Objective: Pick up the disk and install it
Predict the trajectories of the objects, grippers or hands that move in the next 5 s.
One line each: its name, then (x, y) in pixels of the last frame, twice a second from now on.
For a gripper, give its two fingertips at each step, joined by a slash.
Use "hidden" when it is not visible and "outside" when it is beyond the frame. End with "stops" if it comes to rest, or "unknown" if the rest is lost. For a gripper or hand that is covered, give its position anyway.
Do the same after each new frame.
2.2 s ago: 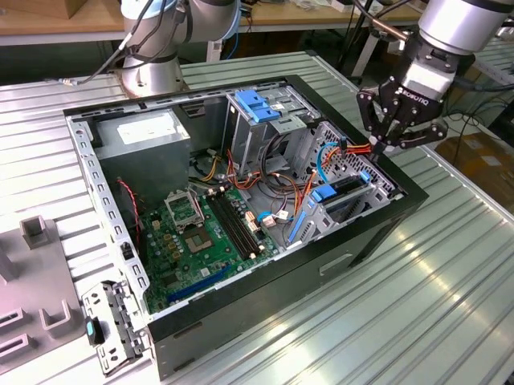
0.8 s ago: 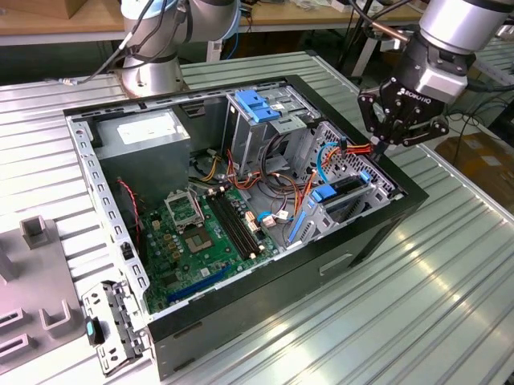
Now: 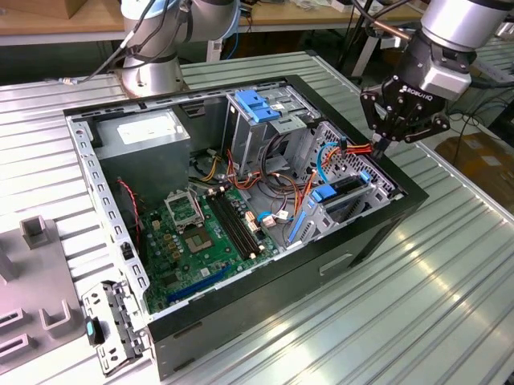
gripper: (377, 151)/(378, 151) (376, 149)/(377, 150) (376, 148)/(376, 149) (376, 147)/(377, 148) (372, 145)/(379, 147) (368, 143)/(381, 146) (367, 144)/(380, 146) (367, 143)/(379, 145) (367, 143)/(379, 144) (367, 144)/(378, 145) (372, 143)/(375, 143)

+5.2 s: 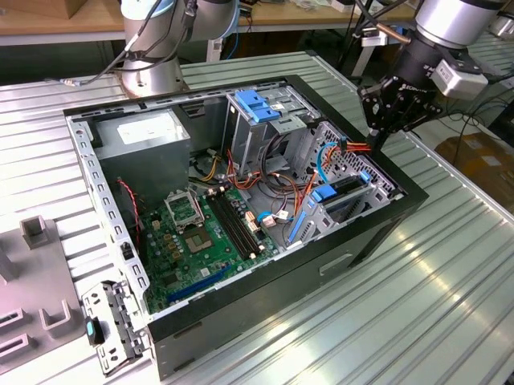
black SATA power cable connector: (373, 149) (371, 149) (370, 150) (369, 150) (367, 150) (364, 151) (362, 152) (359, 152) stops
gripper: (372, 143)/(375, 143) (372, 143)/(375, 144) (372, 143)/(375, 144) (369, 144)/(373, 145) (366, 145)/(370, 146) (365, 146)/(369, 147) (362, 147)/(366, 148) stops

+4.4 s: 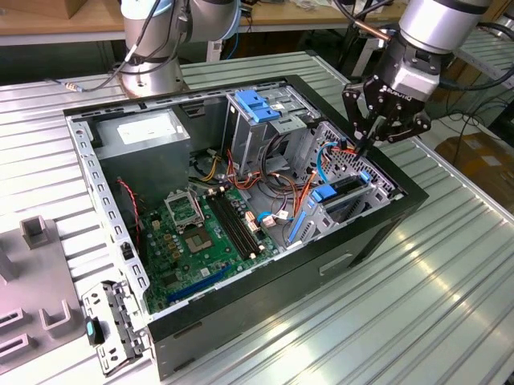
black SATA power cable connector: (358, 153) (358, 154) (356, 154) (354, 155) (353, 156) (352, 156) (350, 156) (349, 156) (349, 157) (348, 160) (347, 162)
gripper: (360, 149)/(363, 150) (359, 149)/(363, 151) (359, 149)/(363, 151) (356, 151)/(360, 153) (356, 151)/(360, 153) (356, 151)/(360, 153) (355, 152)/(358, 154) (353, 152)/(356, 155) (353, 153)/(356, 155) (353, 154)/(355, 157) (352, 157)/(355, 160)

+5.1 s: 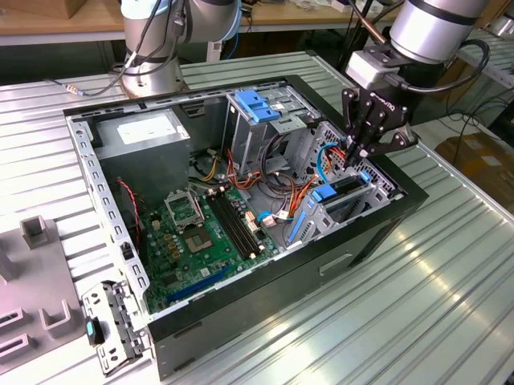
black SATA power cable connector: (347, 162) (347, 165) (347, 167) (347, 169) (348, 171) stops
gripper: (352, 158)/(355, 161) (352, 159)/(354, 162) (354, 163)/(356, 166) (352, 167)/(354, 170) stops

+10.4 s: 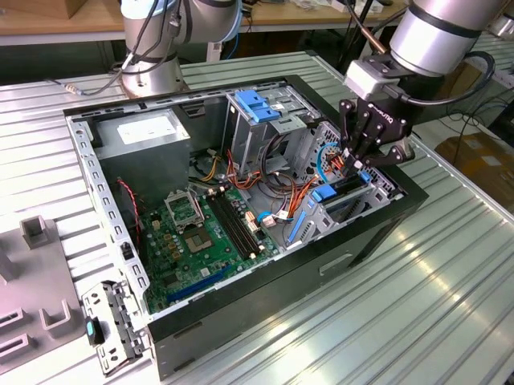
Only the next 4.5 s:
gripper: (350, 171)/(351, 171) (349, 171)/(349, 172) (350, 170)/(350, 171) (351, 170)/(351, 170) (349, 170)/(350, 170) (350, 168)/(350, 169) (353, 164)/(353, 164) stops

